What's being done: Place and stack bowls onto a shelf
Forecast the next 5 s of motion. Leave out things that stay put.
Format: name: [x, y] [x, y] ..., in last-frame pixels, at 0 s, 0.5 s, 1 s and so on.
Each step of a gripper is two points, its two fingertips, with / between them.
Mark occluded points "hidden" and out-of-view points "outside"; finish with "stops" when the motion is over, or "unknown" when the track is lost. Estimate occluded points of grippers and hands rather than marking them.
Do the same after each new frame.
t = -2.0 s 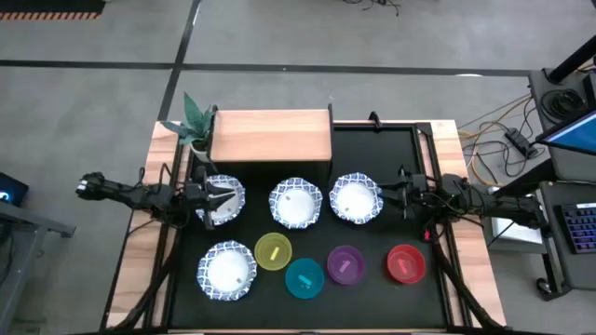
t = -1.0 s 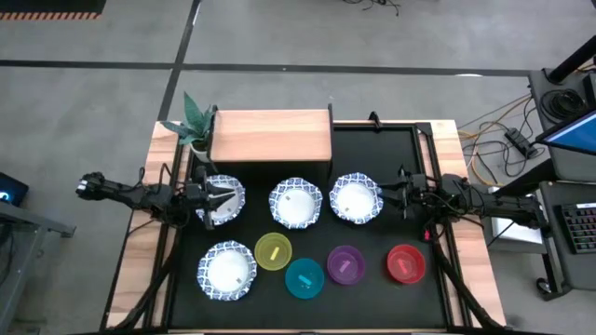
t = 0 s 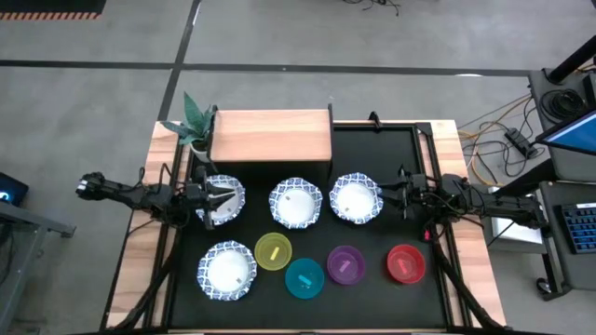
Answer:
blue patterned white bowl: [220, 200] [220, 200] [220, 200] [220, 200] [220, 200] [220, 200] [218, 200] [218, 200] [218, 200] [220, 204] [245, 213]
left gripper: [236, 191]/[236, 194] [236, 191]/[236, 194] [225, 180]/[226, 183] [225, 174]/[226, 177] [236, 176]/[237, 180] [233, 193]/[236, 198] [233, 196]/[239, 210] [231, 201]/[240, 217] [231, 208]/[237, 219] [234, 216]/[237, 220] [256, 227]/[259, 230]
right gripper: [377, 185]/[377, 195] [377, 185]/[377, 195] [383, 172]/[381, 181] [390, 159]/[387, 168] [397, 150]/[393, 157] stops

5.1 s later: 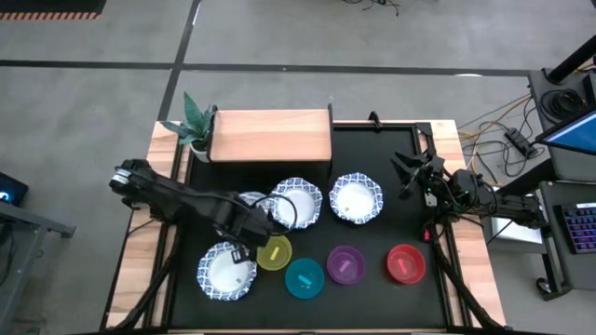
blue patterned white bowl: [251, 215] [269, 155] [246, 124] [240, 125] stops
left gripper: [262, 230]/[264, 233] [265, 173]/[268, 176] [249, 138]/[251, 141] [243, 138]/[246, 141] [241, 135]/[247, 146] [245, 144]/[252, 160] [253, 163]/[258, 180] [257, 176]/[262, 194] [260, 188]/[264, 206] [253, 187]/[257, 204] [243, 185]/[248, 201]
right gripper: [395, 153]/[390, 160] [395, 153]/[390, 160] [395, 153]/[390, 160] [394, 154]/[389, 161] [394, 154]/[389, 161] [390, 162]/[386, 170] [382, 176]/[381, 184] [366, 186]/[365, 194] [348, 195]/[347, 204] [351, 239]/[352, 251] [348, 249]/[349, 262]

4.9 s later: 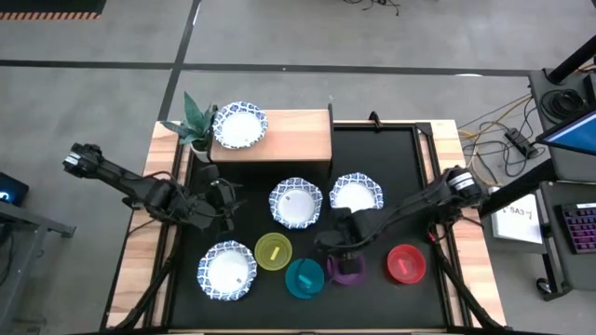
purple plastic bowl: [346, 265] [346, 265] [339, 262] [332, 258] [315, 221] [297, 151] [300, 125] stops
left gripper: [243, 185]/[248, 201] [242, 184]/[247, 200] [241, 181]/[246, 196] [240, 178]/[245, 193] [239, 176]/[245, 191] [239, 176]/[245, 191] [239, 176]/[245, 191] [239, 176]/[245, 191] [245, 182]/[250, 197] [259, 196]/[262, 214] [271, 205]/[272, 223]
right gripper: [348, 249]/[349, 262] [346, 249]/[348, 261] [341, 246]/[342, 254] [335, 242]/[336, 248] [320, 207]/[322, 211] [308, 142]/[310, 146] [313, 117]/[316, 120] [311, 116]/[318, 115] [314, 132]/[321, 133] [325, 177]/[328, 185] [335, 199]/[336, 209]

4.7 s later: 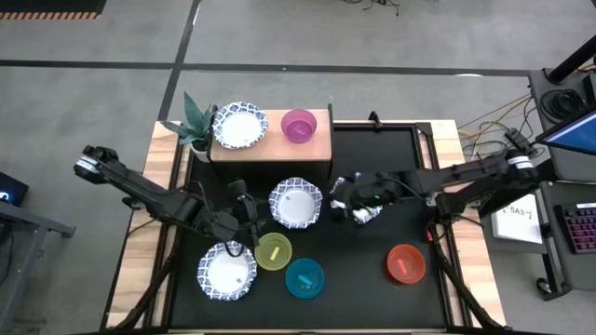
blue patterned white bowl: [295, 203] [295, 203] [295, 203] [295, 202] [294, 201] [294, 199] [280, 158] [248, 123] [239, 119] stops
left gripper: [264, 202]/[266, 221] [275, 207]/[276, 225] [286, 212]/[285, 229] [288, 218]/[288, 227] [287, 220]/[287, 225] [282, 215]/[283, 218] [268, 175]/[270, 179] [239, 141]/[241, 145] [232, 136]/[234, 140] stops
right gripper: [330, 195]/[331, 206] [339, 202]/[340, 212] [347, 210]/[349, 218] [351, 213]/[353, 219] stops

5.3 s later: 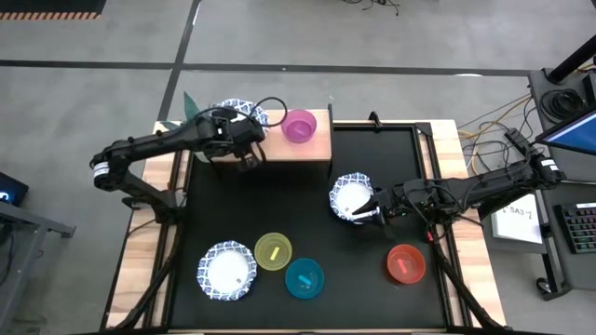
left gripper: [232, 139]/[235, 143] [227, 135]/[234, 147] [221, 131]/[222, 144] [216, 128]/[210, 141] [219, 125]/[209, 137] [224, 124]/[214, 134] [228, 125]/[219, 134] [229, 126]/[219, 137] [247, 155]/[243, 162] [258, 170]/[257, 175] [267, 179]/[266, 183]
right gripper: [351, 214]/[353, 221] [351, 214]/[353, 221] [351, 214]/[353, 221] [351, 214]/[353, 221] [351, 214]/[353, 221] [351, 214]/[353, 221] [351, 214]/[353, 221] [351, 213]/[353, 220] [350, 207]/[351, 214] [362, 217]/[365, 225] [378, 231]/[384, 240]

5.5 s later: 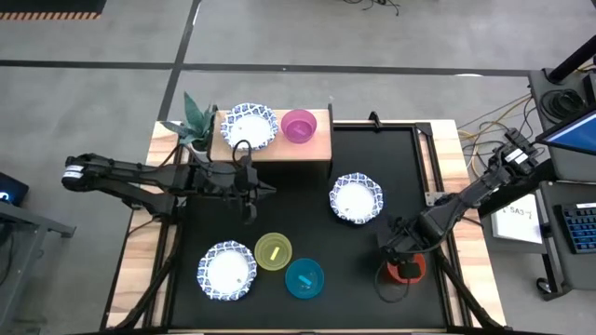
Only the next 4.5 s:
red plastic bowl: [406, 263] [407, 264] [407, 264] [406, 265] [405, 270] [378, 246] [332, 202] [318, 148] [311, 120] [306, 112]
left gripper: [276, 189]/[276, 192] [277, 189]/[277, 192] [277, 190]/[277, 193] [277, 190]/[277, 193] [277, 190]/[277, 193] [276, 186]/[276, 189] [273, 180]/[273, 183] [263, 174]/[263, 177] [251, 170]/[252, 173] [241, 166]/[241, 169]
right gripper: [394, 245]/[402, 256] [396, 246]/[404, 257] [398, 247]/[406, 257] [399, 248]/[405, 256] [400, 253]/[404, 258] [380, 234]/[382, 238] [345, 196]/[346, 199] [333, 143]/[334, 146] [327, 115]/[328, 119] [321, 107]/[322, 111]

